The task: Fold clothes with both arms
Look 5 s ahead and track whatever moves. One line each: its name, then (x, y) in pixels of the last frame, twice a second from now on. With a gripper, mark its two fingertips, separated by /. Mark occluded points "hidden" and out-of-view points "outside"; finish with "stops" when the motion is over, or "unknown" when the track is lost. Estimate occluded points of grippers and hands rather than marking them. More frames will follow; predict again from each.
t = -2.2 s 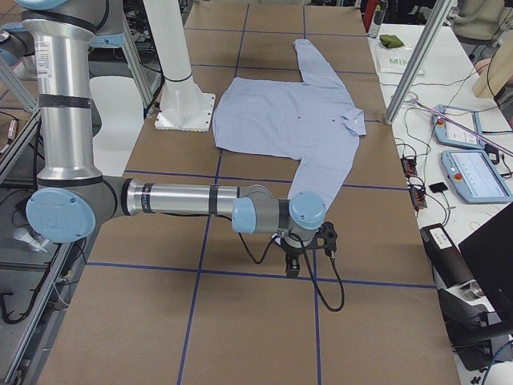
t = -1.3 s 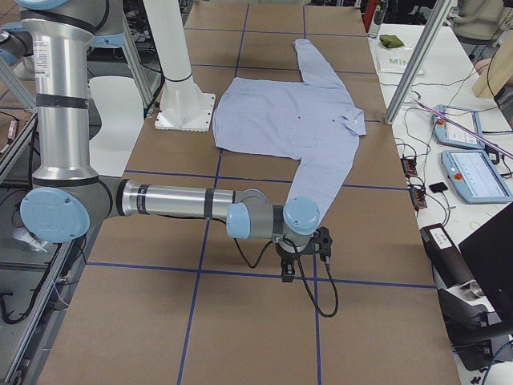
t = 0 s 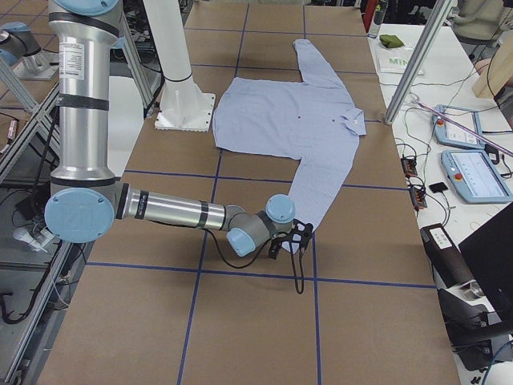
robot's left gripper: outside outside outside outside outside outside outside outside outside outside/(297, 0) (304, 13)/(303, 19)
robot's right gripper: (283, 230)/(275, 252) (283, 230)/(275, 248) (280, 232)/(272, 247) (275, 232)/(274, 233) (294, 199)/(294, 199) (318, 139)/(318, 139) (315, 94)/(315, 94) (314, 81)/(314, 81) (313, 78)/(313, 79) (314, 67)/(309, 77) (323, 68)/(314, 83)

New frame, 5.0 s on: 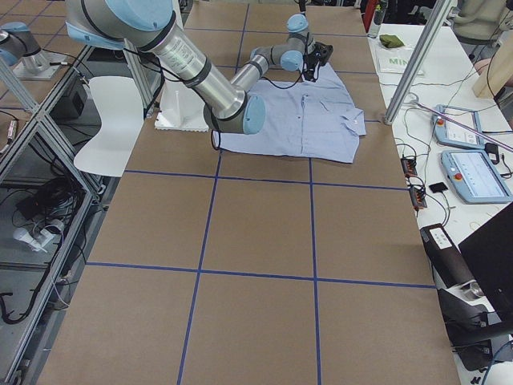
robot's left gripper: (303, 14)/(303, 20) (299, 28)/(299, 33) (297, 34)/(298, 38) (297, 40)/(297, 43) (298, 42)/(298, 42) (308, 40)/(308, 40) (319, 60)/(319, 60) (308, 93)/(308, 93) (305, 113)/(305, 113) (304, 119)/(305, 119) (304, 118)/(310, 121)
robot's right gripper: (323, 70)/(314, 85) (319, 98)/(310, 115) (321, 112)/(313, 129) (321, 116)/(313, 134) (319, 118)/(311, 135) (323, 121)/(315, 138) (327, 143)/(320, 161) (324, 155)/(317, 175) stops

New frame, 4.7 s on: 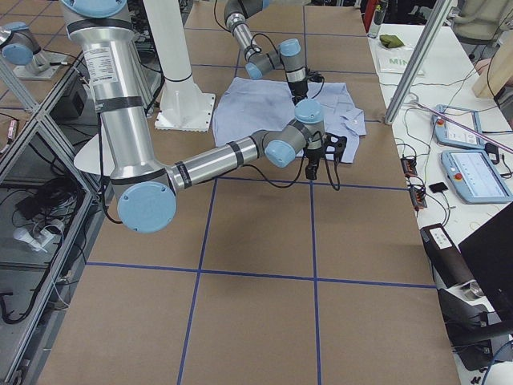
robot's left gripper: (305, 120)/(307, 121) (302, 113)/(307, 115) (291, 87)/(292, 89) (285, 64)/(285, 66) (286, 56)/(285, 59) (286, 56)/(286, 59) (286, 56)/(286, 60) (286, 58)/(286, 61) (271, 62)/(273, 66) (245, 69)/(248, 73) (238, 74)/(240, 79)
robot's right gripper: (321, 158)/(314, 178) (318, 148)/(310, 168) (287, 135)/(277, 152) (241, 128)/(229, 141) (225, 133)/(213, 144) (224, 138)/(212, 148) (223, 141)/(215, 148) (221, 144)/(221, 144) stops

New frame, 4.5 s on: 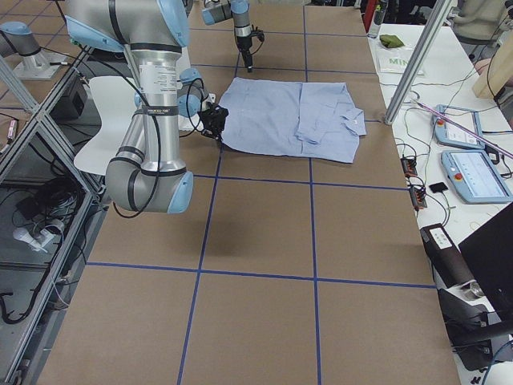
light blue shirt: (288, 120) (288, 120) (288, 120) (288, 120) (287, 119) (287, 118) (287, 117) (288, 116) (294, 115) (305, 116) (314, 117)
robot's left gripper: (247, 68)/(249, 73) (238, 74)/(240, 78) (237, 75)/(239, 80) (235, 77)/(236, 81) (235, 79)/(235, 79) (235, 75)/(235, 75) (230, 67)/(230, 68) (233, 59)/(233, 59) (257, 56)/(257, 56) (278, 49)/(278, 49) (298, 47)/(298, 47)
robot's right gripper: (221, 141)/(221, 141) (221, 141)/(220, 141) (220, 141)/(220, 141) (220, 141)/(220, 141) (220, 141)/(220, 141) (221, 140)/(221, 140) (221, 137)/(221, 137) (227, 127)/(226, 127) (249, 112)/(249, 112) (271, 109)/(270, 110) (295, 114)/(295, 114)

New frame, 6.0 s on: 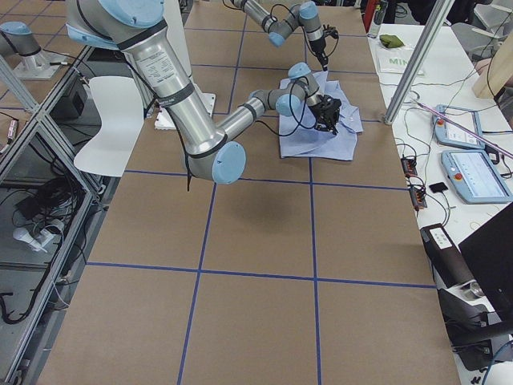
light blue shirt: (318, 119) (320, 119) (321, 120) (321, 120) (321, 120) (321, 120) (321, 120) (320, 119) (302, 123) (271, 132) (259, 134)
robot's left gripper: (326, 71)/(326, 71) (334, 76)/(334, 76) (338, 72)/(340, 74) (340, 65)/(342, 67) (335, 59)/(337, 61) (333, 57)/(336, 60) (333, 57)/(336, 59) (333, 57)/(336, 59) (333, 56)/(336, 59) (332, 55)/(335, 57) (312, 56)/(314, 57)
robot's right gripper: (337, 134)/(337, 135) (343, 144)/(342, 144) (348, 144)/(345, 147) (347, 131)/(334, 144) (313, 132)/(300, 147) (297, 138)/(284, 151) (295, 143)/(283, 155) (290, 147)/(286, 150) (273, 138)/(273, 138) (217, 119)/(217, 120) (196, 108)/(188, 113)

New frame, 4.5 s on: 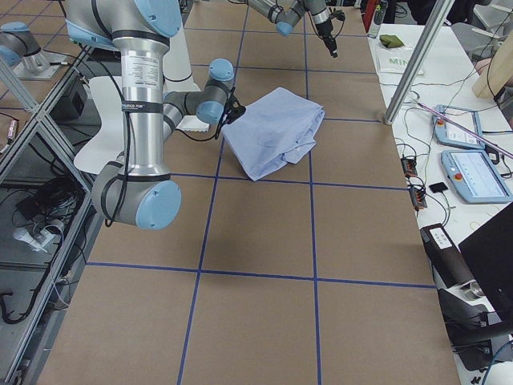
light blue shirt: (273, 132) (260, 133) (251, 135) (251, 135) (251, 135) (256, 132) (269, 126) (282, 120) (289, 117) stops
robot's left gripper: (333, 56)/(335, 58) (315, 55)/(318, 57) (283, 71)/(286, 73) (269, 88)/(273, 90) (267, 92)/(270, 94) (270, 94)/(271, 94) (286, 87)/(286, 87) (322, 85)/(322, 85) (334, 82)/(336, 83) (324, 70)/(326, 73) (323, 69)/(325, 71)
robot's right gripper: (222, 121)/(221, 121) (195, 108)/(188, 113) (245, 107)/(228, 118) (286, 118)/(271, 131) (293, 120)/(278, 134) (292, 121)/(277, 135) (291, 122)/(277, 135) (290, 121)/(276, 135) (281, 114)/(268, 128) (262, 113)/(250, 126) (244, 119)/(232, 131)

